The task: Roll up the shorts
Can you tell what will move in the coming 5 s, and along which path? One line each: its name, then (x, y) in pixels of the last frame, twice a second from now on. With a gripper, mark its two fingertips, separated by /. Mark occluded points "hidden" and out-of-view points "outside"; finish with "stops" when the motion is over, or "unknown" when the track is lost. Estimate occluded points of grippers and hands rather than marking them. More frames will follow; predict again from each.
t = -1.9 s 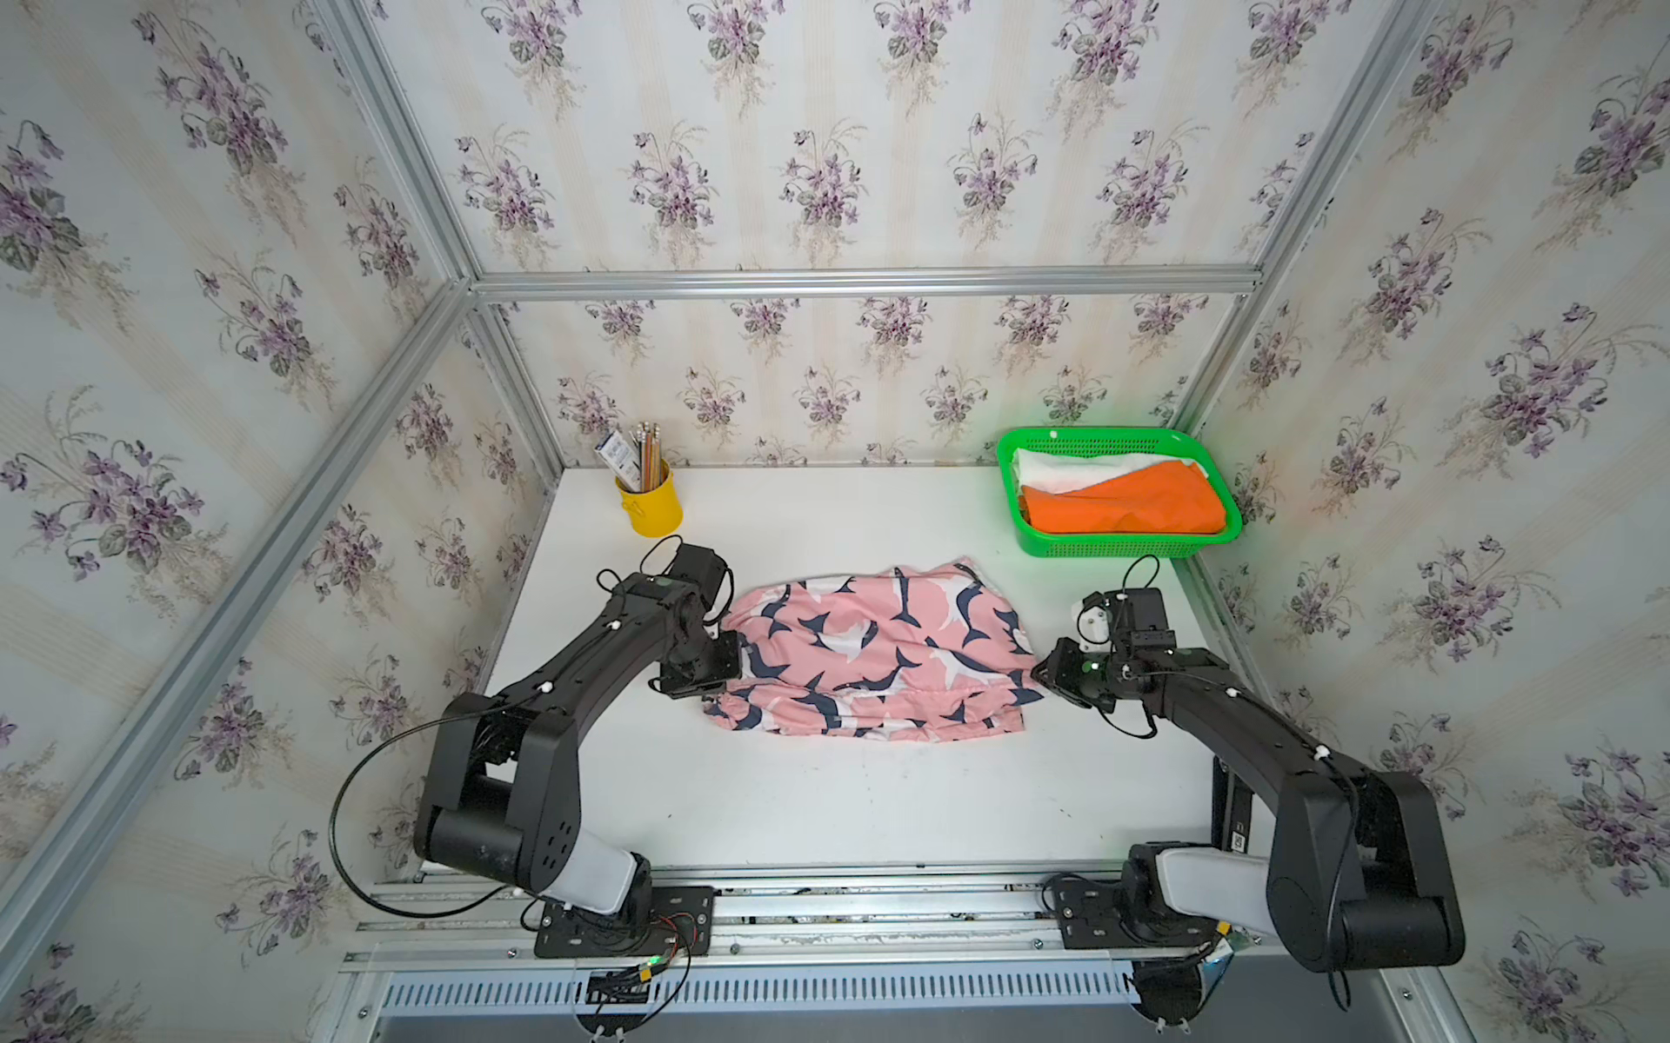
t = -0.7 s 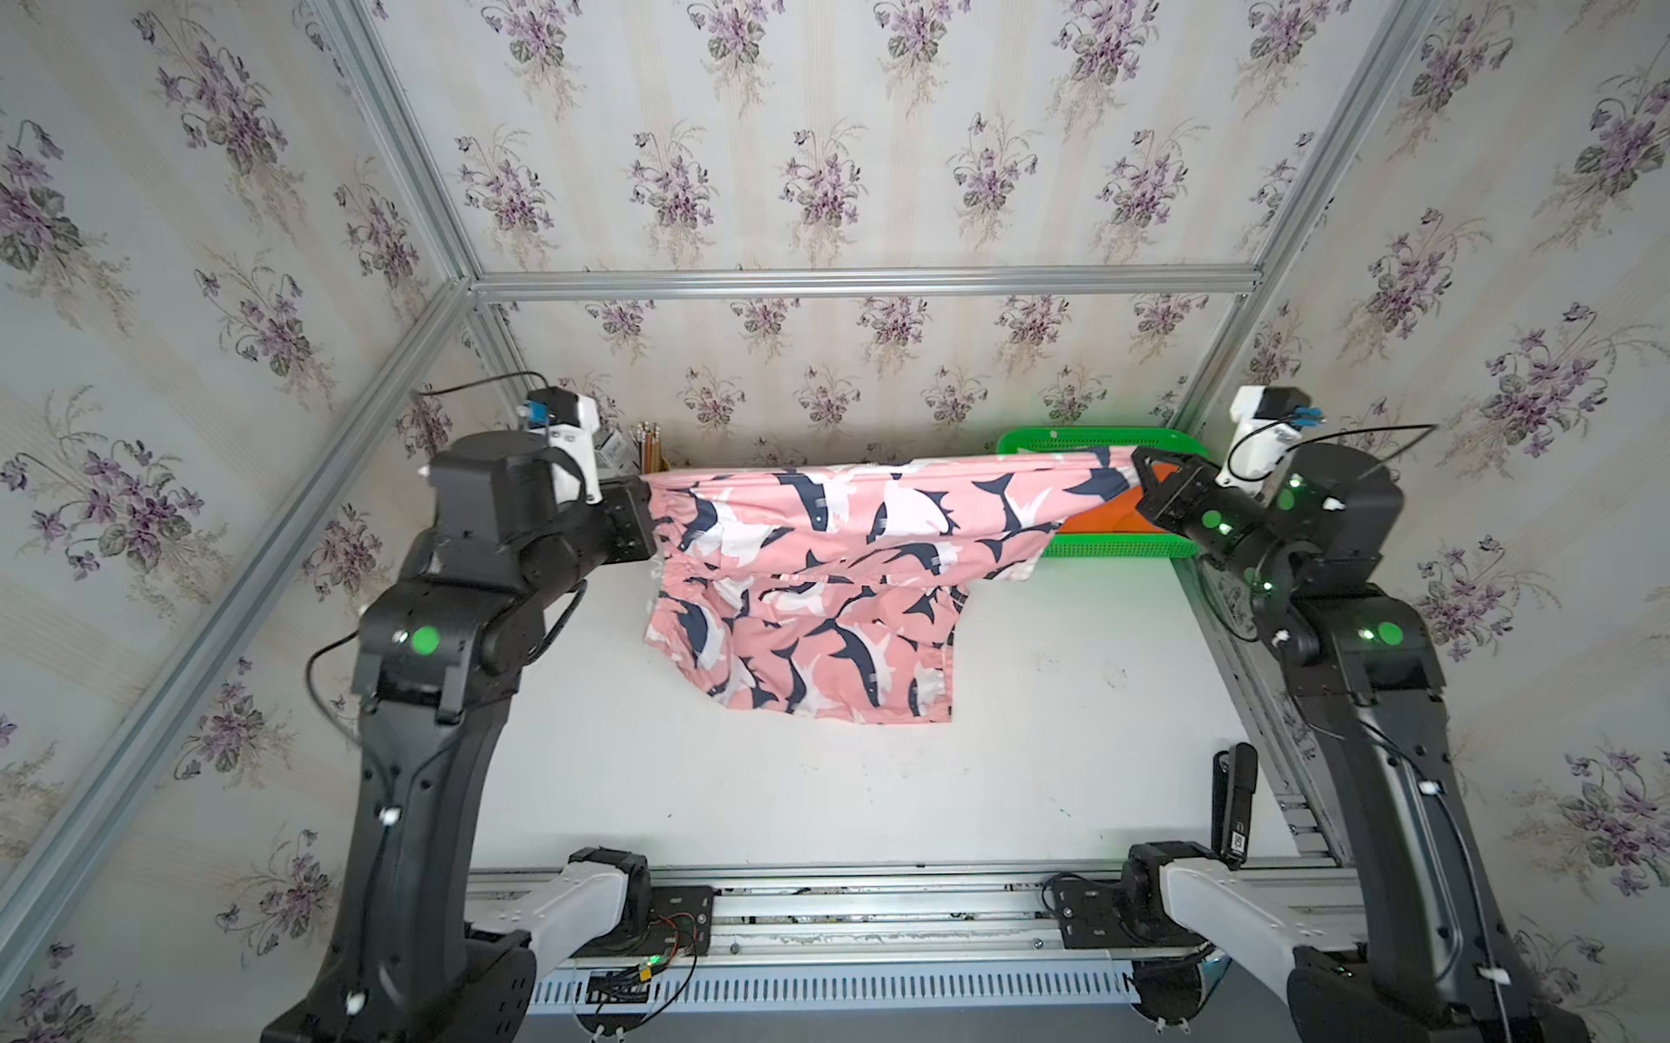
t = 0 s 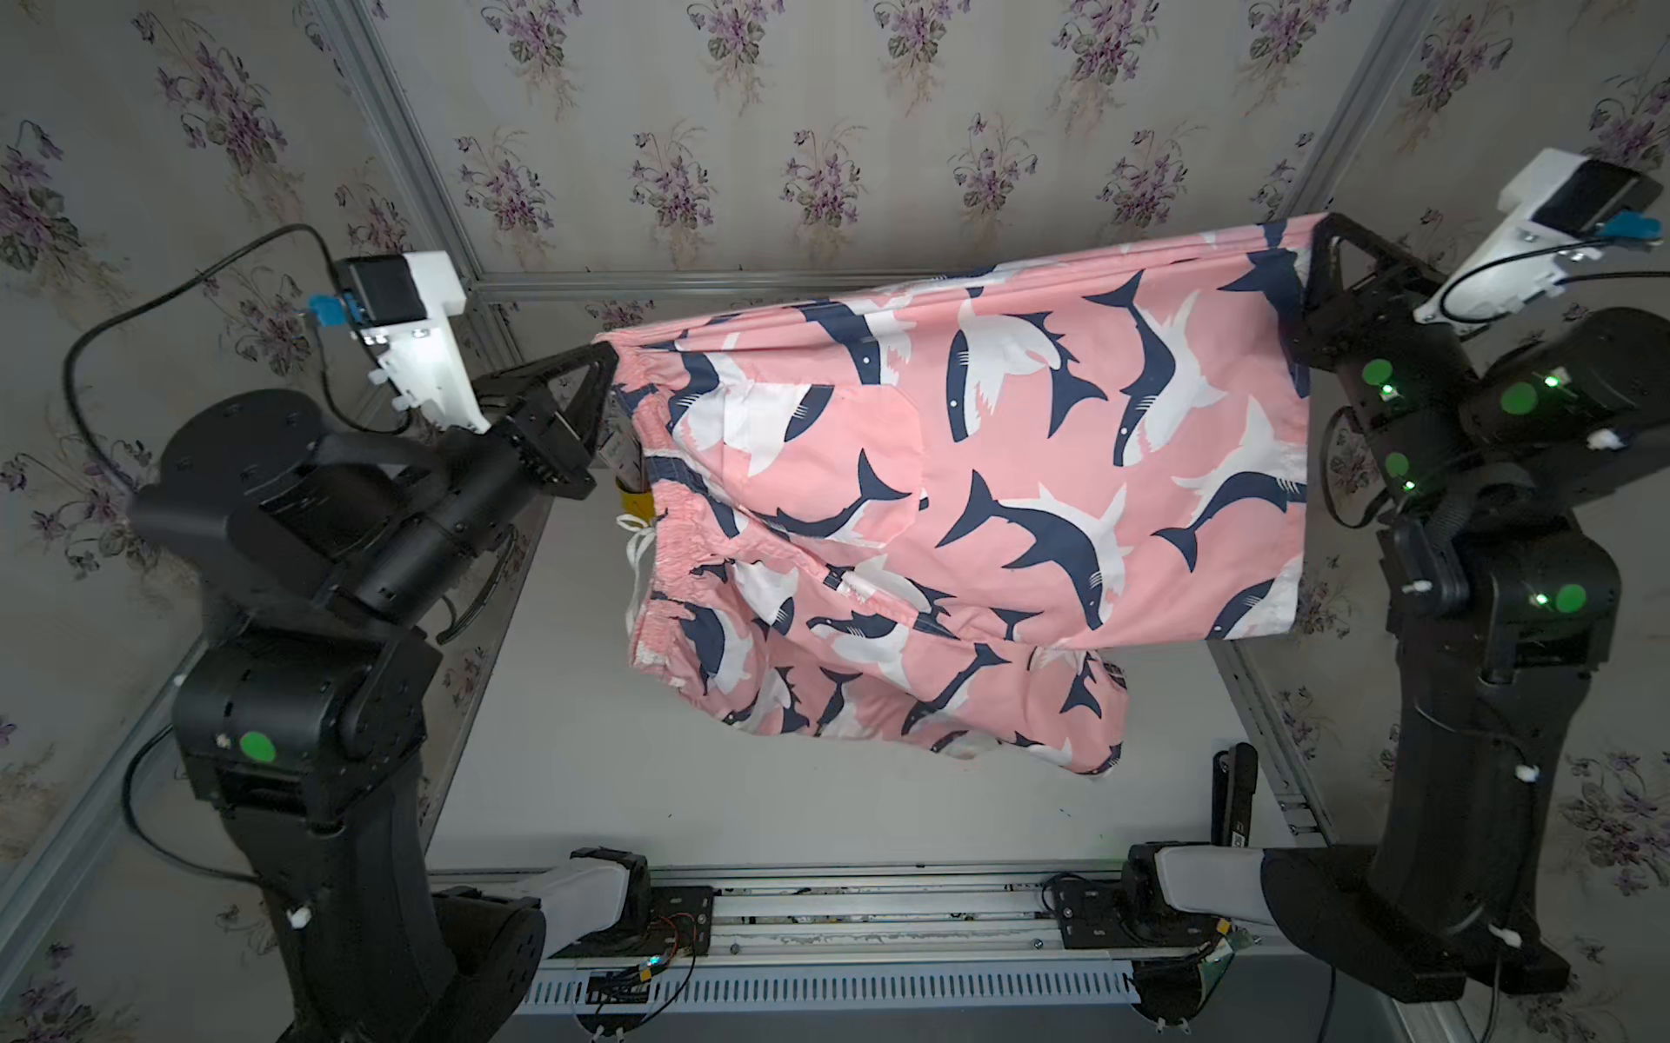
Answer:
pink shark-print shorts: (960, 490) (887, 561) (879, 548) (876, 559) (882, 607) (887, 654) (867, 651) (847, 647) (841, 638) stops
robot's left gripper: (599, 343)/(601, 343) (701, 432)/(702, 431) (662, 414)/(664, 413) (722, 694)/(724, 693) (725, 751)/(726, 750) (668, 755)/(698, 736) (756, 673)/(783, 671) (764, 749)/(788, 751) (851, 717)/(878, 716) (753, 700)/(782, 691) (764, 737)/(784, 728)
robot's right gripper: (1330, 222)/(1332, 223) (1094, 337)/(1095, 338) (1152, 323)/(1153, 323) (1133, 549)/(1134, 549) (1016, 496)/(1017, 496) (940, 462)/(959, 472) (924, 572)/(946, 576) (885, 612)/(905, 615) (818, 558)/(837, 558) (845, 650)/(866, 643) (815, 745)/(841, 727)

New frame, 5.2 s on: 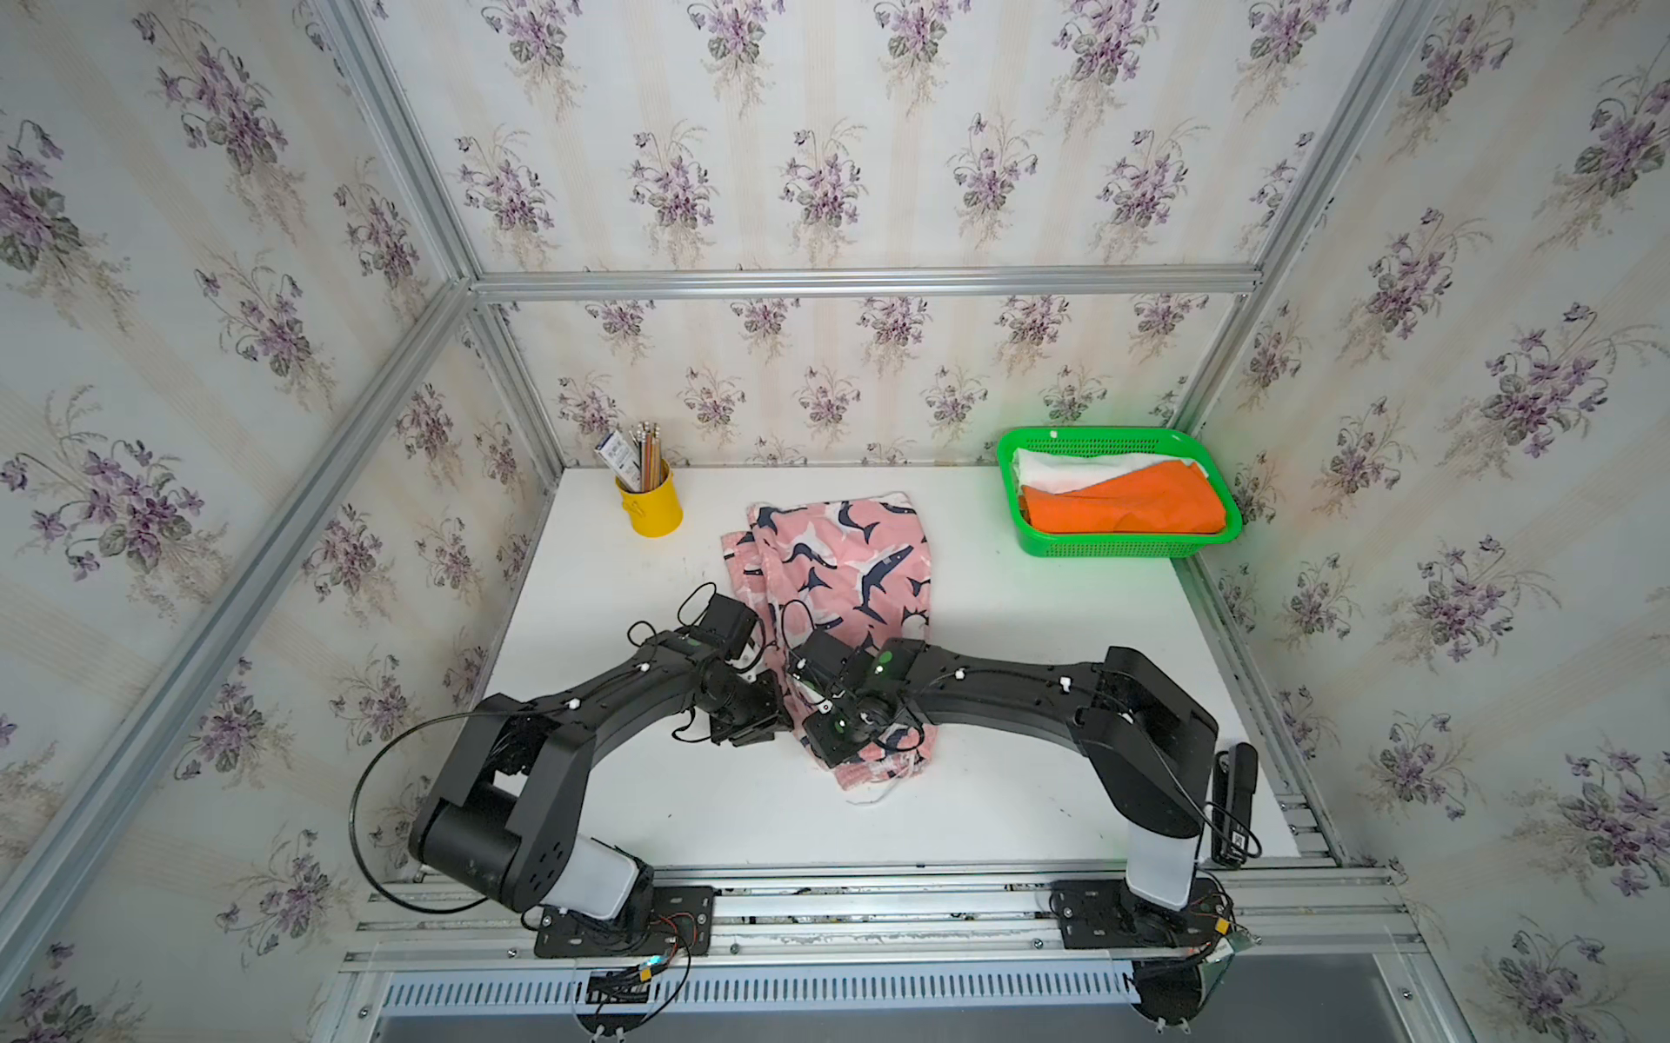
pink shark-print shorts: (835, 631) (836, 632) (841, 637) (845, 642) (852, 645) (852, 647) (849, 647) (845, 647) (846, 652) (855, 656) (867, 652)
robot's left gripper: (775, 735)/(792, 727) (794, 728)/(802, 723) (792, 727)/(800, 723) (736, 644)/(752, 633) (733, 583)/(754, 569) (757, 554)/(762, 549) (750, 508)/(751, 508) (717, 567)/(718, 567) (683, 565)/(699, 556) (752, 618)/(773, 612) (773, 668)/(791, 663)
robot's right gripper: (815, 751)/(837, 736) (836, 731)/(838, 730) (841, 787)/(843, 786) (879, 808)/(881, 807) (883, 811)/(885, 810) (880, 812)/(882, 811) (883, 808)/(885, 808) (893, 810)/(895, 809) (903, 786)/(928, 777) (925, 652)/(948, 650) (924, 646)/(932, 646)

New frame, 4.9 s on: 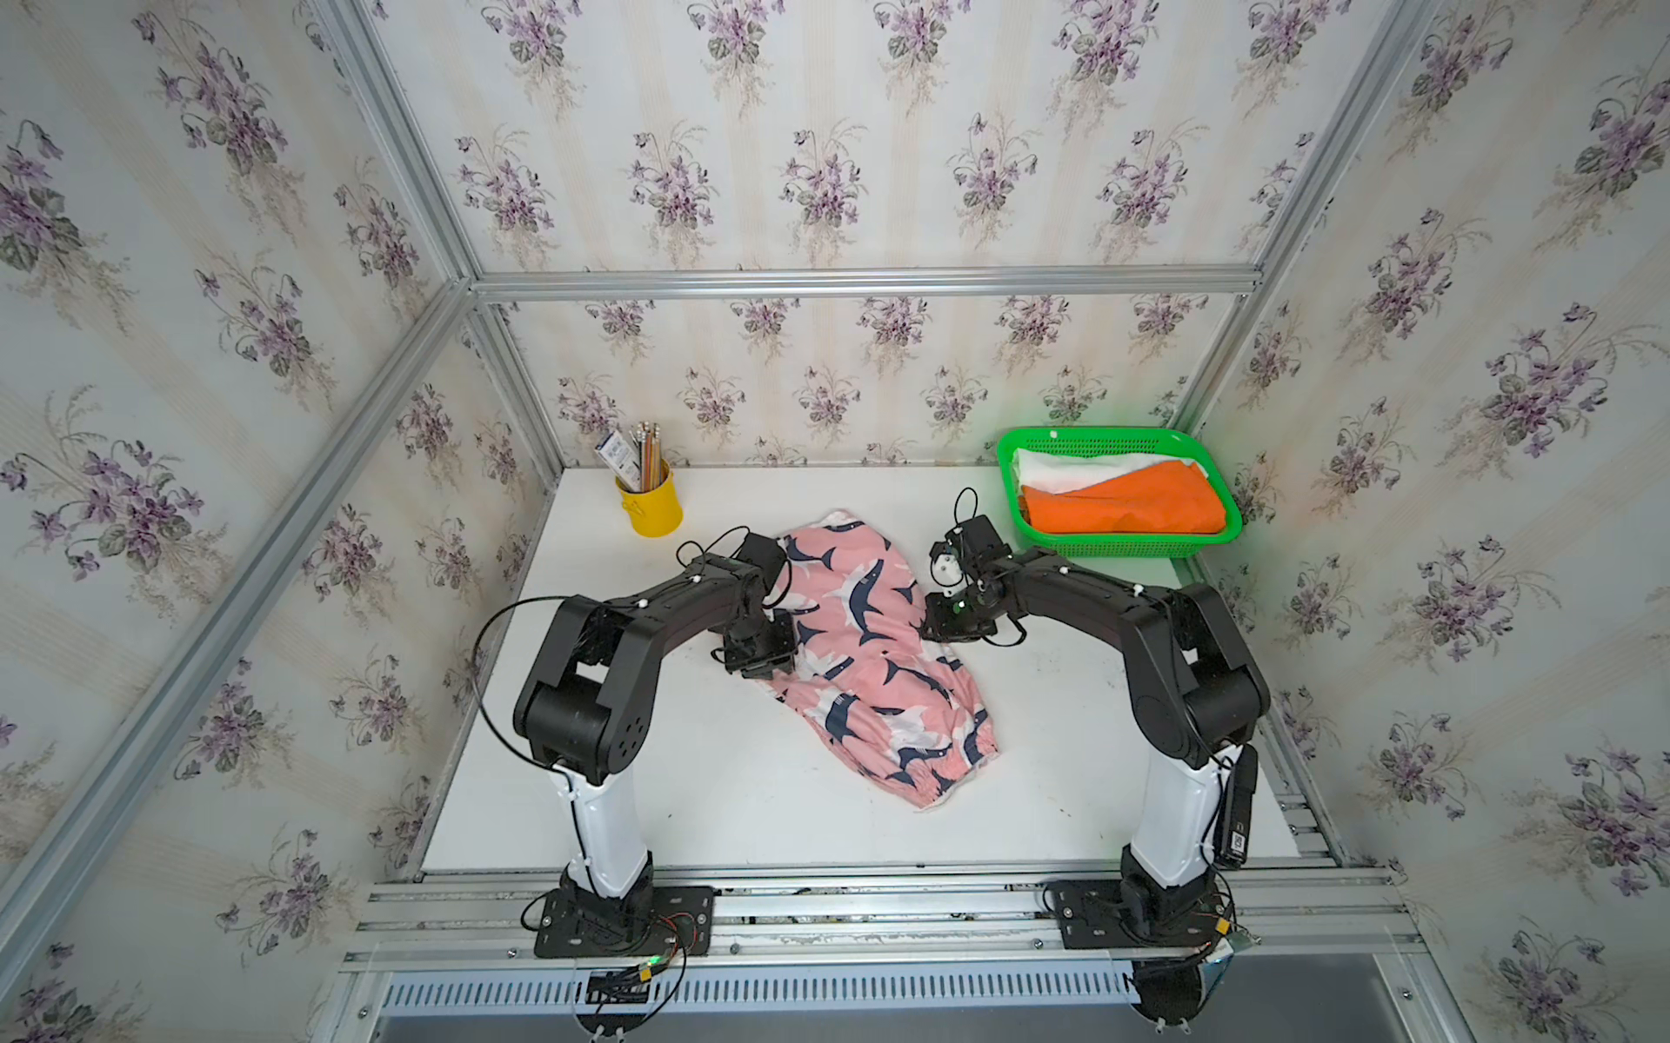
pink shark-print shorts: (872, 660) (848, 621) (843, 613) (840, 608) (842, 608) (845, 606) (844, 608) (843, 615) (845, 624) stops
robot's left gripper: (773, 675)/(790, 669) (774, 589)/(790, 584) (744, 617)/(768, 611) (761, 721)/(793, 715) (799, 739)/(832, 731) (815, 726)/(822, 724) (810, 711)/(817, 709) (809, 717)/(815, 714) (789, 721)/(810, 713) (786, 709)/(801, 707) (782, 743)/(804, 740)
robot's right gripper: (921, 636)/(932, 635) (909, 637)/(914, 638) (838, 683)/(846, 680) (831, 730)/(834, 729) (836, 727)/(838, 727) (856, 691)/(873, 684) (860, 762)/(878, 698) (859, 753)/(865, 696) (861, 732)/(861, 728) (857, 764)/(857, 759) (844, 748)/(845, 744)

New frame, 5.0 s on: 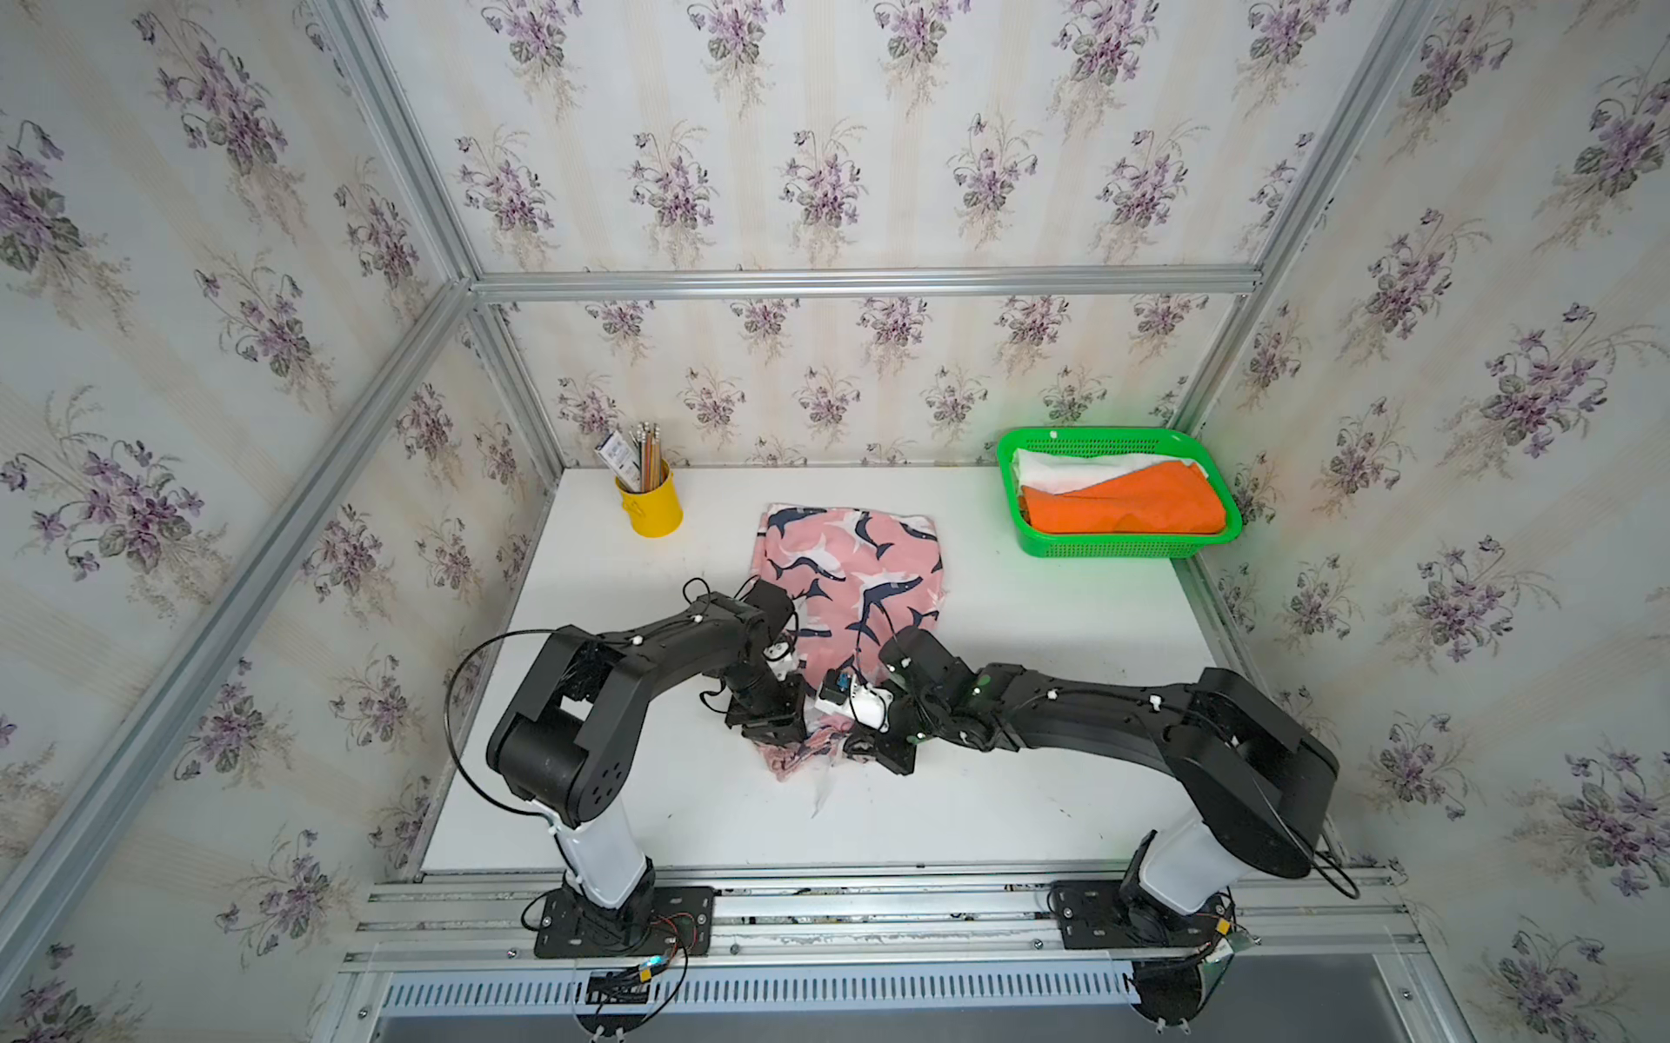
pink shark-print shorts: (843, 631) (845, 605) (854, 605) (862, 605) (870, 601) (869, 592) (872, 589) (874, 587) (895, 592) stops
robot's left gripper: (782, 743)/(804, 740) (754, 677)/(788, 679) (770, 687)/(809, 695) (789, 693)/(797, 696) (794, 708)/(822, 720) (806, 676)/(826, 684) (800, 675)/(827, 683) (770, 715)/(813, 694) (805, 665)/(822, 651) (792, 669)/(804, 661) (789, 685)/(802, 676)
robot's right gripper: (844, 748)/(845, 744) (839, 705)/(840, 704) (851, 687)/(853, 687) (862, 699)/(865, 699) (866, 701)/(869, 702) (872, 680)/(894, 674) (856, 675)/(869, 667) (855, 673)/(857, 672) (859, 679)/(861, 678) (836, 704)/(860, 671) (831, 717)/(845, 686)

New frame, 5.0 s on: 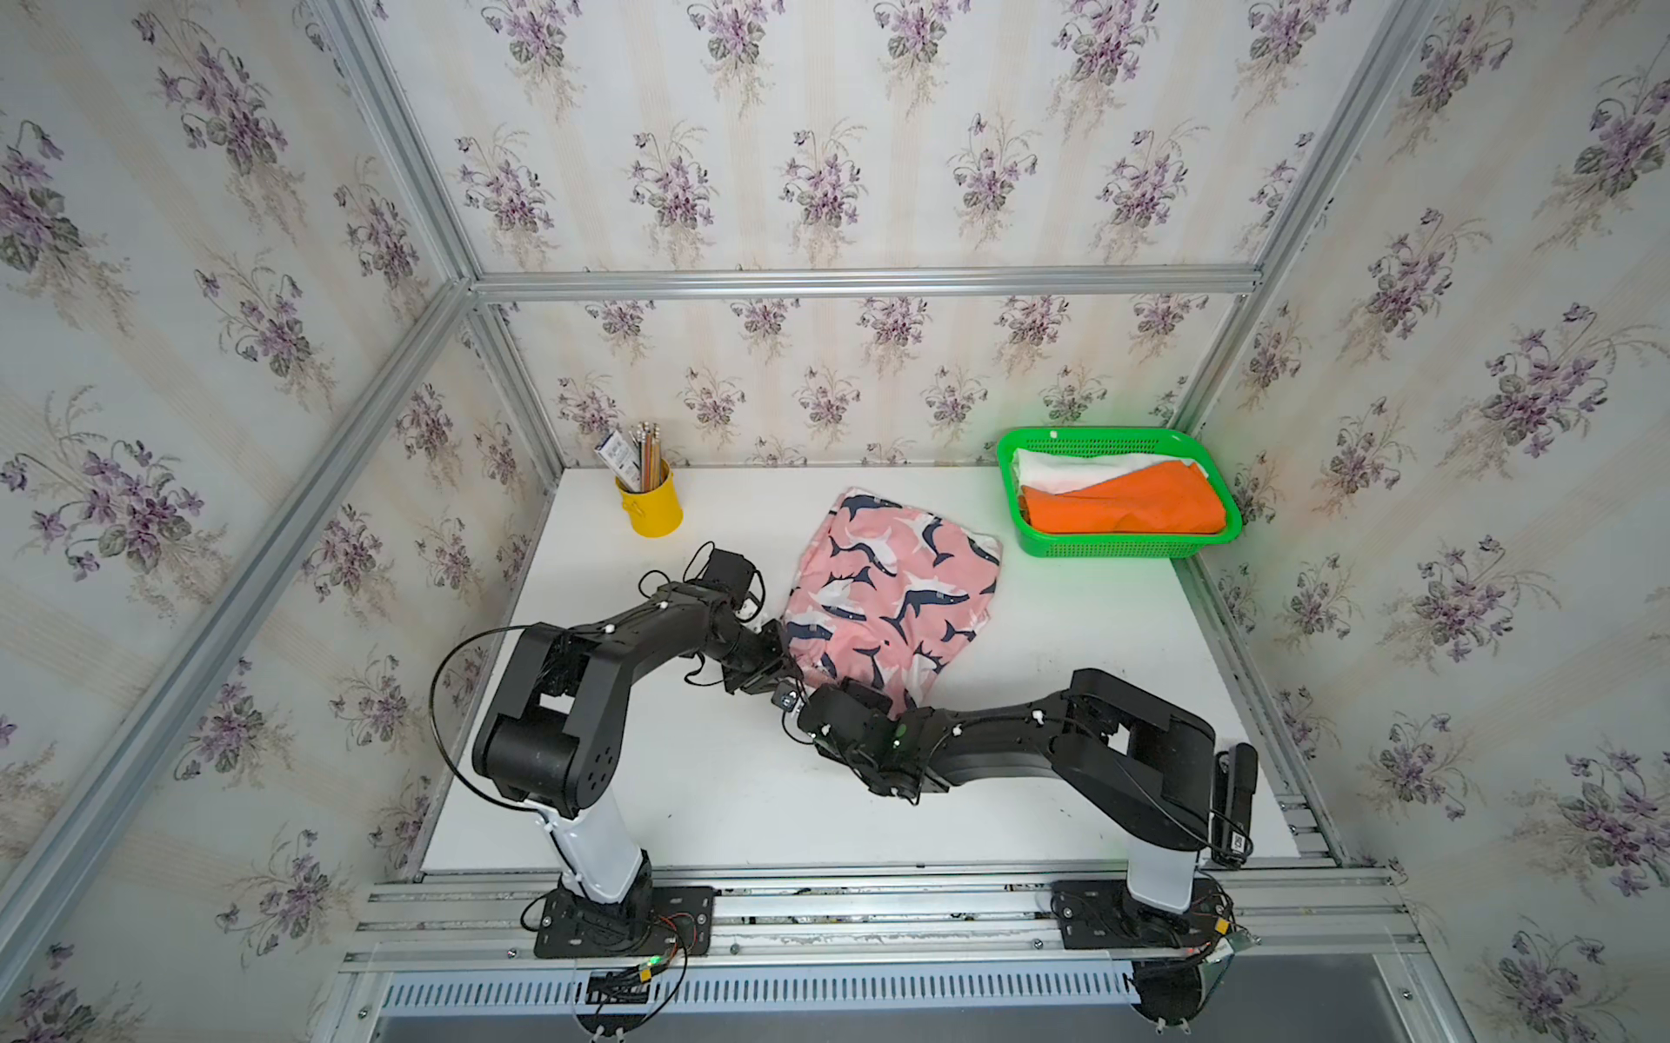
pink shark-print shorts: (887, 602) (876, 637) (880, 634) (887, 631) (893, 631) (895, 631) (893, 637) (872, 664) stops
robot's left gripper: (789, 685)/(802, 676) (757, 691)/(791, 673) (740, 698)/(779, 683) (770, 686)/(807, 666) (783, 680)/(811, 666) (782, 678)/(810, 664) (782, 678)/(811, 664) (759, 684)/(793, 671) (704, 665)/(745, 655) (761, 667)/(798, 662) (758, 679)/(791, 675)
robot's right gripper: (831, 716)/(845, 686) (813, 735)/(815, 731) (840, 712)/(842, 712) (853, 711)/(855, 711) (877, 690)/(889, 685) (870, 723)/(890, 708) (854, 737)/(875, 694) (846, 728)/(848, 725) (848, 732)/(850, 732) (853, 724)/(868, 725) (896, 735)/(904, 732)

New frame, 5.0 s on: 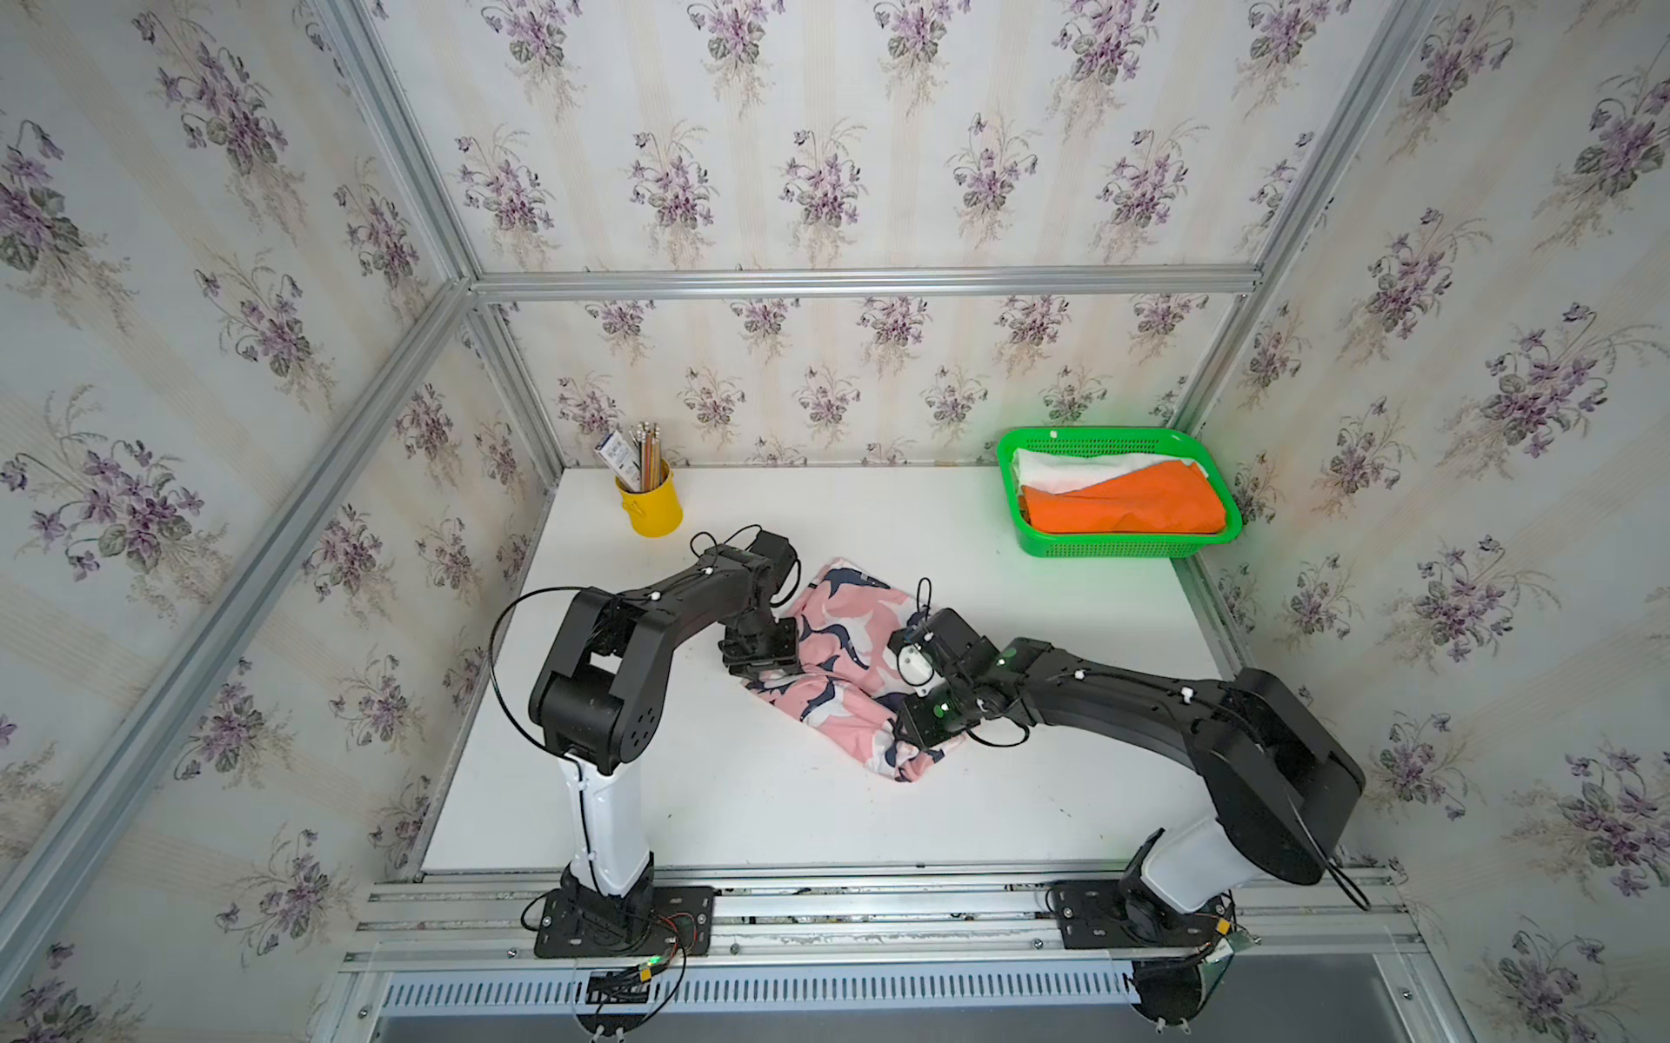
pink shark-print shorts: (869, 670) (871, 670) (872, 670) (859, 701) (889, 688) (909, 683) (899, 682) (889, 681) (857, 699) (851, 721) (853, 746)
robot's left gripper: (758, 679)/(791, 675) (757, 676)/(792, 673) (759, 675)/(795, 672) (736, 658)/(777, 655) (742, 659)/(785, 658) (807, 632)/(837, 632) (814, 640)/(837, 642) (797, 650)/(821, 650) (742, 644)/(771, 641) (822, 676)/(845, 673) (826, 680)/(848, 676)
robot's right gripper: (896, 736)/(904, 732) (854, 726)/(886, 697) (860, 760)/(882, 720) (838, 774)/(844, 767) (877, 729)/(885, 728) (890, 739)/(900, 740) (884, 701)/(924, 682) (872, 711)/(884, 703) (856, 753)/(857, 751) (852, 772)/(854, 769) (844, 793)/(845, 791)

